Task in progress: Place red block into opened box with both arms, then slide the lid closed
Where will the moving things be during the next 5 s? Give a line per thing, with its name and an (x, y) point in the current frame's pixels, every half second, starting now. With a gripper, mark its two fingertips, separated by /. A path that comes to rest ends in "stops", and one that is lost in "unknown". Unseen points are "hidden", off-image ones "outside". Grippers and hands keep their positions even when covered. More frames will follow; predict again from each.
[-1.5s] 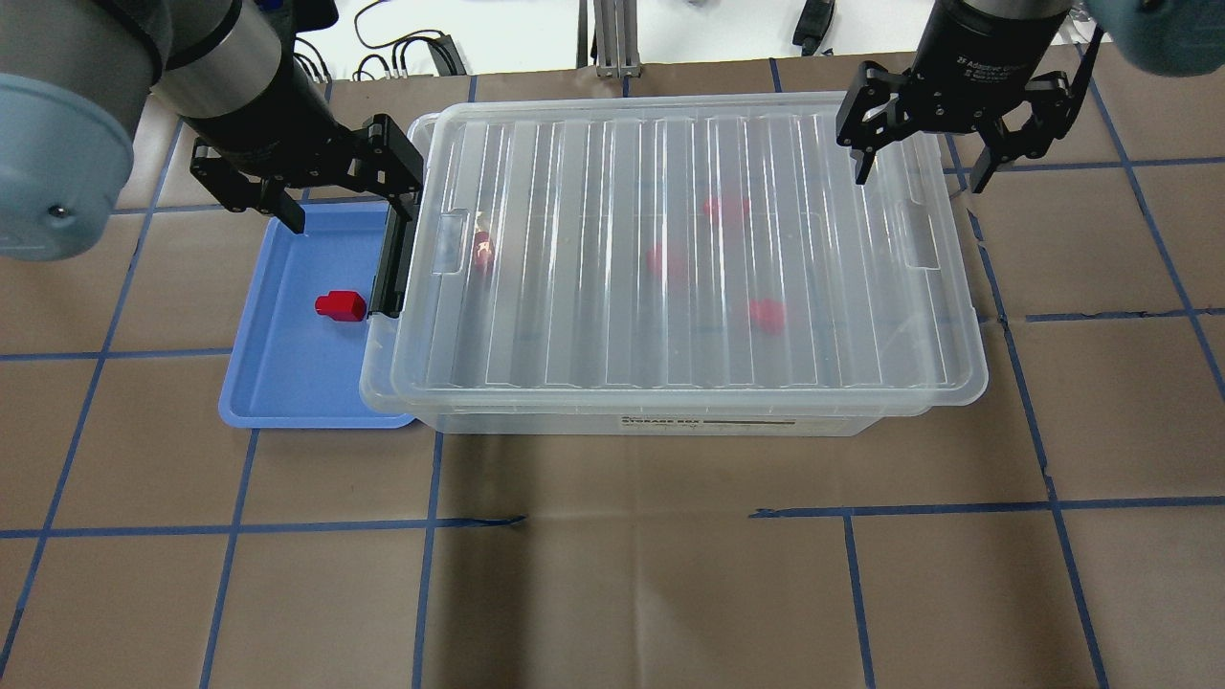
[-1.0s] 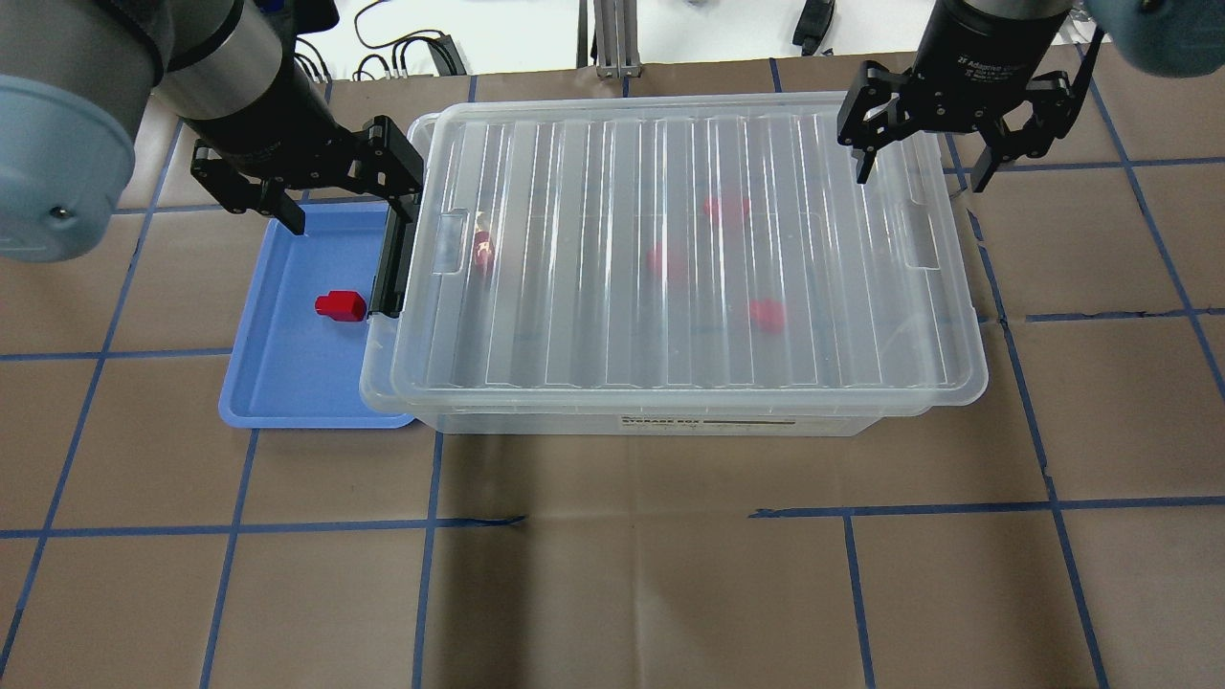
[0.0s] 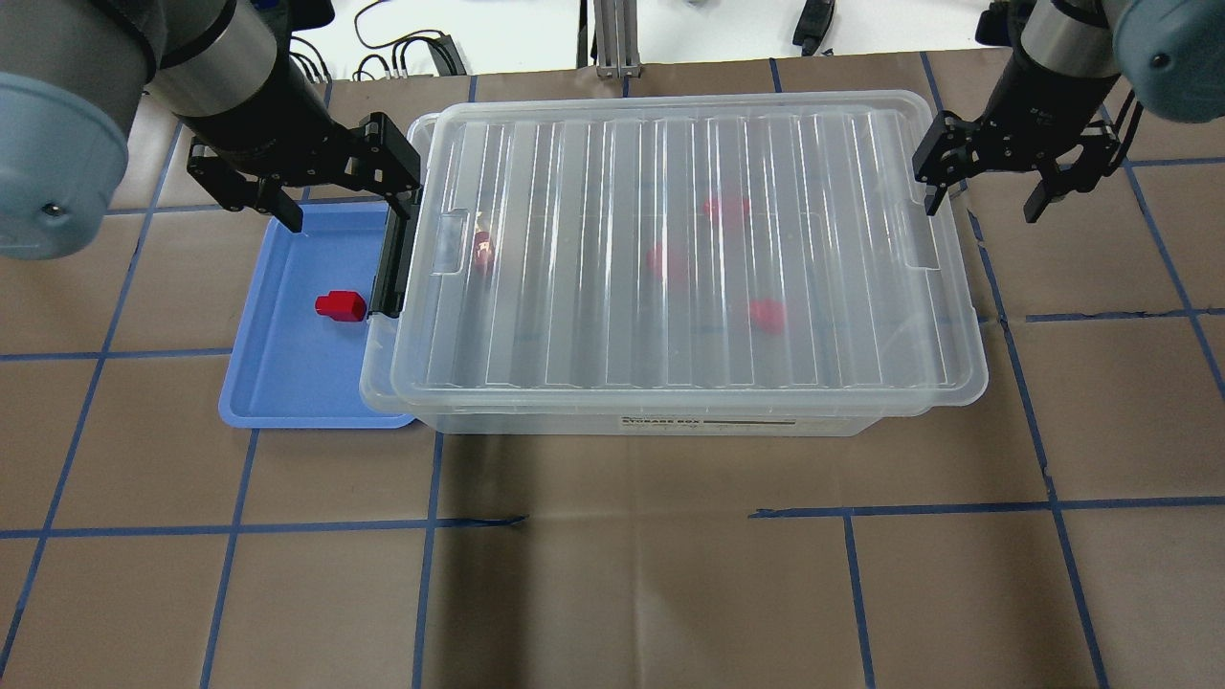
clear plastic lid: (685, 245) (687, 245) (689, 245) (691, 245) (724, 246) (759, 246) (794, 247) (824, 245) (862, 247) (879, 247) (902, 249)
robot's left gripper: (306, 223)/(404, 211) (308, 223)/(404, 211) (308, 224)/(404, 211) (307, 225)/(403, 212) (302, 225)/(398, 212) (298, 220)/(393, 215) (267, 213)/(344, 234) (273, 192)/(310, 247) (305, 193)/(312, 254) (328, 233)/(321, 289) (341, 264)/(331, 316)
robot's right gripper: (933, 208)/(1025, 216) (954, 242)/(1041, 251) (934, 254)/(1018, 264) (945, 267)/(1029, 273) (966, 264)/(1052, 265) (1009, 269)/(1100, 263) (1059, 275)/(1153, 266) (1095, 266)/(1191, 247) (1141, 272)/outside (1162, 276)/outside (1191, 281)/outside

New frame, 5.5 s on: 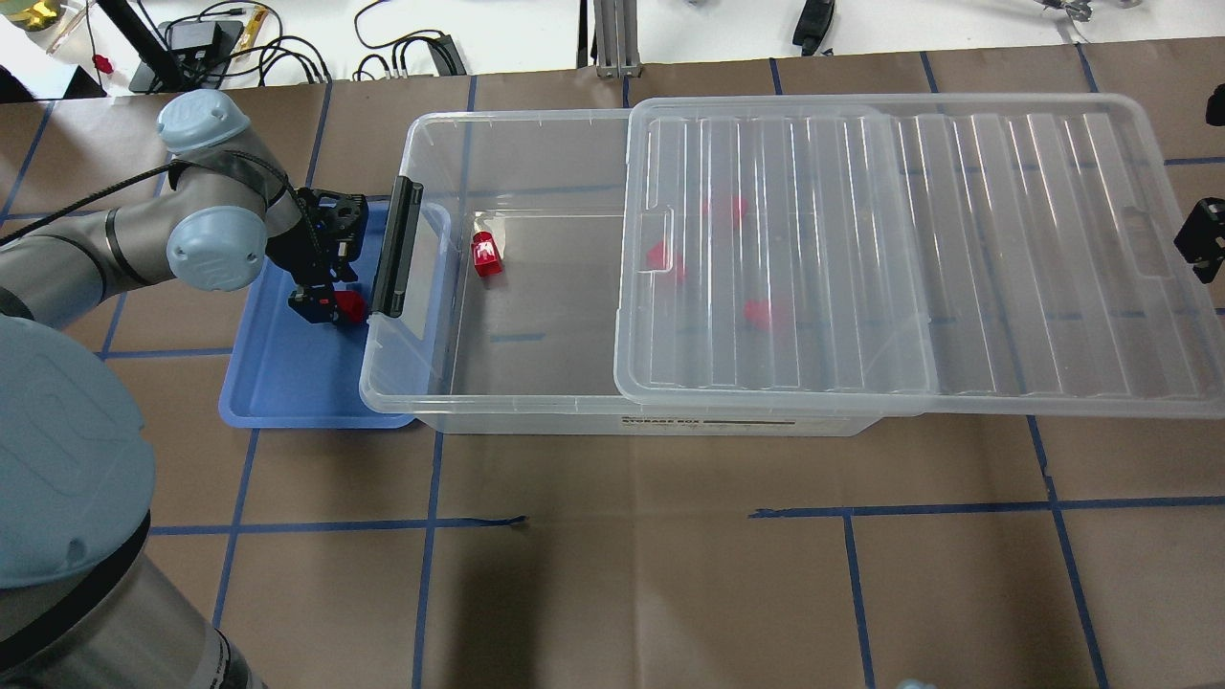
red block: (341, 304) (332, 279) (313, 242) (364, 210) (452, 230) (497, 267) (517, 293) (524, 308) stops
robot's left gripper: (349, 279)/(341, 321) (345, 274)/(341, 295) (315, 239)/(311, 261) (360, 201)/(357, 225) (468, 217)/(469, 241) (503, 268)/(504, 289) (524, 288)/(524, 308) (522, 270)/(523, 309) (482, 220)/(503, 274) (418, 198)/(479, 232) (369, 200)/(457, 203)
robot's right gripper: (1208, 273)/outside outside (1129, 156)/outside (952, 132)/(1067, 145) (877, 148)/(987, 162) (875, 151)/(984, 162) (876, 149)/(986, 161) (878, 150)/(988, 161) (889, 147)/(1000, 157) (1059, 139)/(1177, 145) outside

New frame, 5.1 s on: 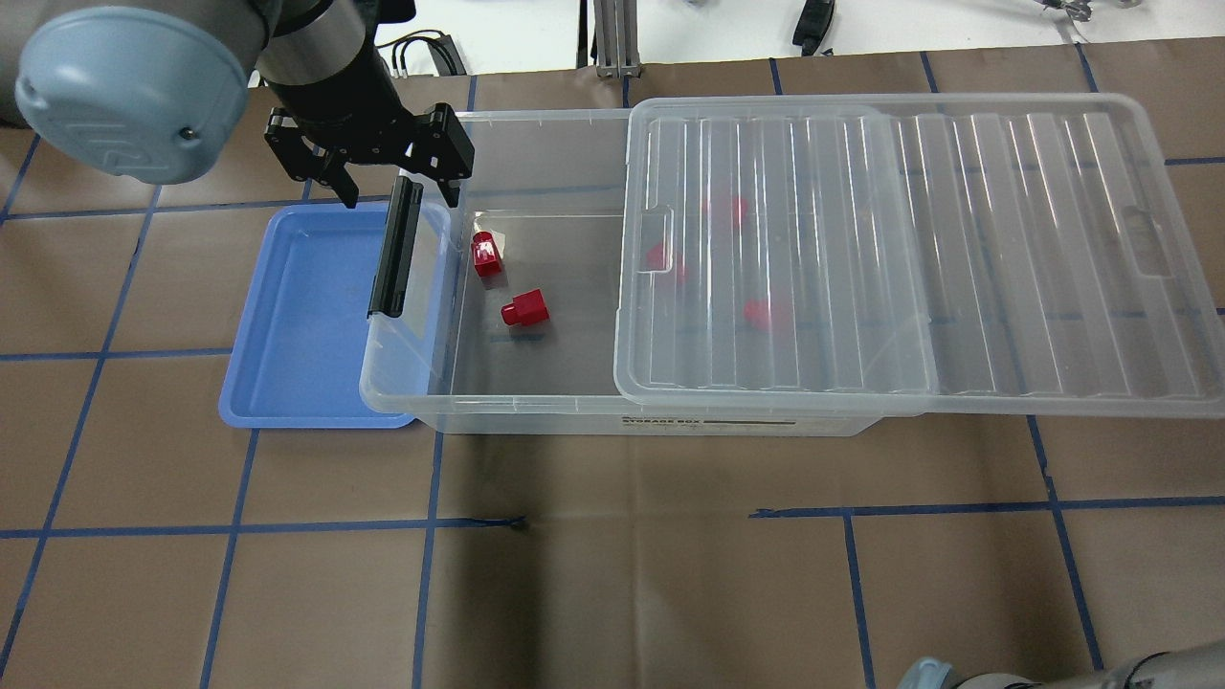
clear plastic lid: (903, 249) (903, 249) (903, 249) (895, 246) (875, 244) (840, 242) (801, 241) (773, 241) (773, 241) (772, 241) (755, 241)
robot's left gripper: (360, 200)/(451, 199) (333, 205)/(430, 197) (301, 226)/(402, 216) (288, 228)/(389, 217) stops
robot's right gripper: outside outside (1213, 274)/outside (1194, 263)/outside (1171, 257)/outside (1138, 252)/outside (1094, 244)/(1181, 256) (1051, 236)/(1137, 245) (1031, 236)/(1115, 244) (989, 229)/(1069, 239) (958, 229)/(1032, 243)

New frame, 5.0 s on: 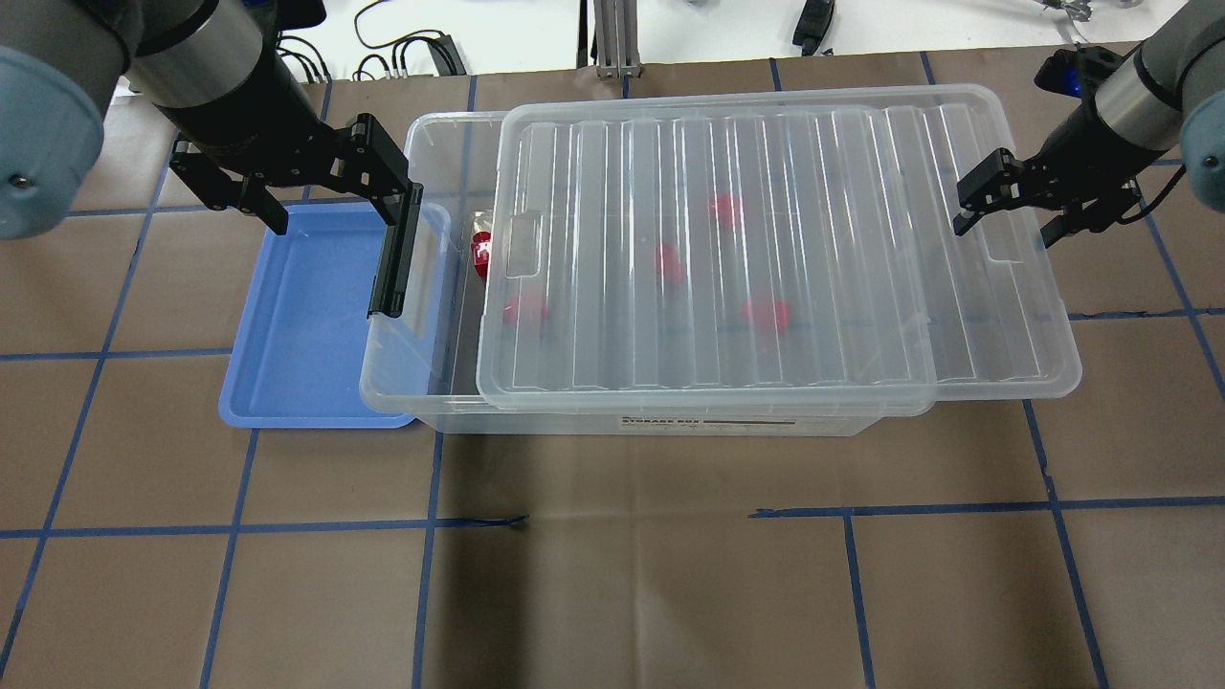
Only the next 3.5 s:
clear plastic lid: (758, 241) (723, 243) (684, 245) (675, 245) stops
robot's right gripper: (960, 229)/(1035, 243) (921, 228)/(995, 244) (877, 231)/(951, 248) (865, 229)/(940, 245) (921, 201)/(1006, 202) (946, 178)/(1045, 183) (877, 202)/(980, 213) (877, 196)/(985, 209)

